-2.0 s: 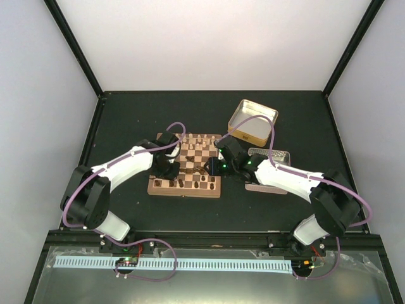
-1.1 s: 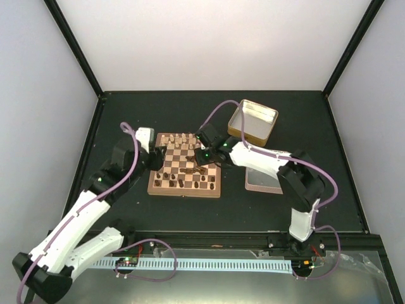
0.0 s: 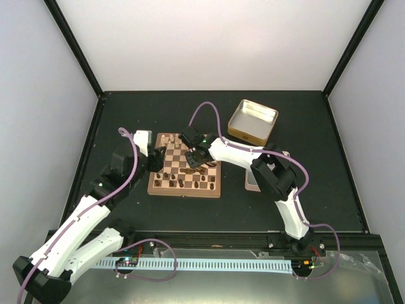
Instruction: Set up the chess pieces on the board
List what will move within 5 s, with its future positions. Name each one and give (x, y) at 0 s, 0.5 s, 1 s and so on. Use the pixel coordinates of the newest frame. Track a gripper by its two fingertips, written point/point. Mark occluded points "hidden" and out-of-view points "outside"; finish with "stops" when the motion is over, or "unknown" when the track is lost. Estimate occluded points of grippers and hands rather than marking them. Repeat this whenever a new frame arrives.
dark chess pawn: hidden hidden hidden hidden hidden hidden hidden hidden (192, 155) (191, 162) (186, 163)
robot's left gripper: (151, 147)/(165, 148) (151, 147)/(165, 148) (151, 148)/(165, 148) (151, 148)/(165, 148) (153, 149)/(167, 149) (159, 152)/(172, 152) (159, 152)/(173, 152) (159, 151)/(172, 151) (174, 151)/(184, 152) (188, 160)/(191, 160) (188, 162)/(189, 162)
robot's right gripper: (193, 161)/(201, 158) (194, 161)/(200, 158) (191, 153)/(198, 150) (191, 152)/(195, 150) (194, 159)/(198, 157) (194, 159)/(200, 156) (196, 159)/(200, 157) (197, 155)/(200, 154) (191, 157)/(193, 155) (189, 167)/(190, 164) (187, 169)/(189, 164)

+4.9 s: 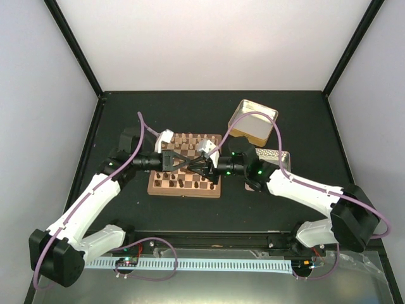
dark chess pawn: (190, 162) (175, 167) (160, 172) hidden hidden hidden hidden hidden (180, 176) stops
robot's left gripper: (189, 162)/(190, 162) (181, 162)/(182, 161) (158, 167)/(160, 167) (161, 182)/(163, 182) (165, 178)/(167, 178) (166, 169)/(168, 169) (178, 169)/(180, 169) (179, 171)/(181, 171) stops
robot's right gripper: (188, 168)/(189, 165) (186, 173)/(192, 159) (192, 169)/(200, 161) (195, 166)/(204, 160) (196, 166)/(205, 161) (198, 163)/(208, 158) (205, 162)/(215, 159) (213, 166)/(225, 165) (217, 172)/(229, 171) stops

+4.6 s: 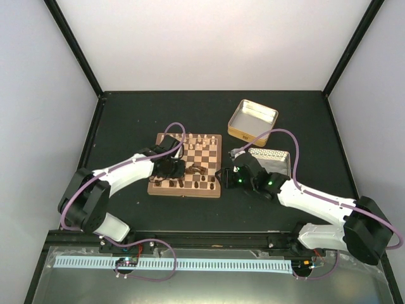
dark chess knight: (201, 168) (201, 168) (201, 168) (201, 168) hidden hidden hidden (198, 158) (191, 160) stops
robot's left gripper: (179, 173)/(181, 173) (178, 172)/(184, 172) (173, 153)/(181, 154) (157, 147)/(169, 147) (158, 147)/(169, 147) (159, 149)/(171, 149) (160, 151)/(172, 150) (172, 153)/(182, 153) (185, 156)/(190, 156) (188, 157)/(189, 157) (188, 159)/(188, 159)
robot's right gripper: (216, 174)/(228, 173) (214, 173)/(226, 172) (206, 165)/(218, 163) (202, 169)/(211, 166) (202, 170)/(208, 167) (203, 170)/(207, 168) (204, 166)/(207, 165) (196, 155)/(198, 153) (189, 163)/(191, 160) (188, 164)/(190, 161) (187, 166)/(191, 159)

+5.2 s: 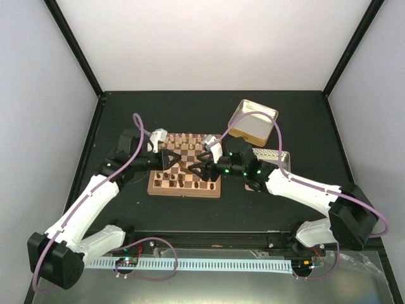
dark chess knight: (182, 163) (161, 176) hidden hidden hidden hidden (164, 183) stops
robot's left gripper: (179, 158)/(180, 157) (159, 169)/(160, 169) (162, 177)/(163, 177) (164, 178)/(165, 178) (163, 178)/(165, 178) (162, 180)/(166, 180) (160, 169)/(168, 169) (150, 153)/(161, 153) (144, 154)/(157, 154) stops
robot's right gripper: (189, 168)/(197, 158) (195, 168)/(206, 161) (196, 166)/(207, 160) (196, 167)/(207, 161) (196, 168)/(207, 162) (196, 168)/(207, 162) (196, 166)/(207, 161) (193, 164)/(203, 160) (191, 167)/(201, 163) (190, 167)/(199, 163) (191, 165)/(197, 162)

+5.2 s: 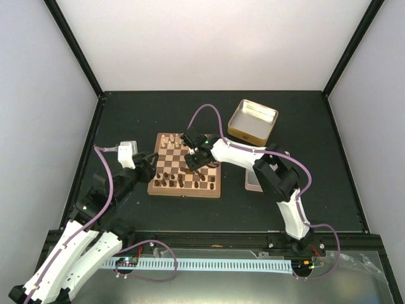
dark chess pawn: hidden hidden hidden hidden hidden hidden hidden (189, 158) (187, 157) (183, 166) hidden
robot's left gripper: (145, 154)/(158, 154) (145, 154)/(158, 154) (146, 154)/(159, 154) (147, 154)/(159, 154) (149, 155)/(162, 155) (168, 160)/(179, 157) (182, 161)/(188, 158) (185, 159)/(188, 157) (187, 155)/(188, 154) (181, 163)/(182, 162) (184, 174)/(186, 174)
robot's right gripper: (191, 165)/(198, 162) (194, 167)/(199, 164) (198, 168)/(202, 165) (197, 166)/(201, 164) (196, 164)/(198, 163) (196, 159)/(198, 157) (190, 159)/(192, 158) (189, 159)/(191, 157) (187, 159)/(189, 157) (194, 163)/(204, 157) (204, 160)/(215, 156)

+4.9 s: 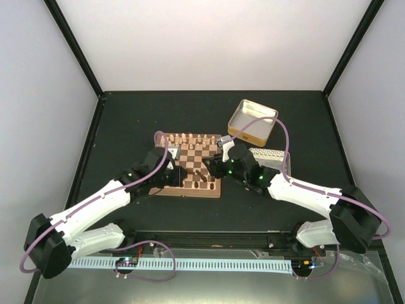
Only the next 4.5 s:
robot's left gripper: (184, 173)/(186, 173) (188, 170)/(190, 170) (189, 176)/(191, 176) (188, 176)/(191, 177) (189, 174)/(192, 175) (188, 172)/(193, 172) (172, 151)/(180, 150) (152, 154)/(162, 152) stops
robot's right gripper: (203, 160)/(214, 156) (207, 159)/(218, 156) (209, 161)/(221, 158) (210, 161)/(222, 158) (210, 162)/(222, 159) (210, 163)/(222, 160) (196, 163)/(206, 160) (196, 173)/(201, 170) (199, 175)/(202, 173) (197, 169)/(201, 167)

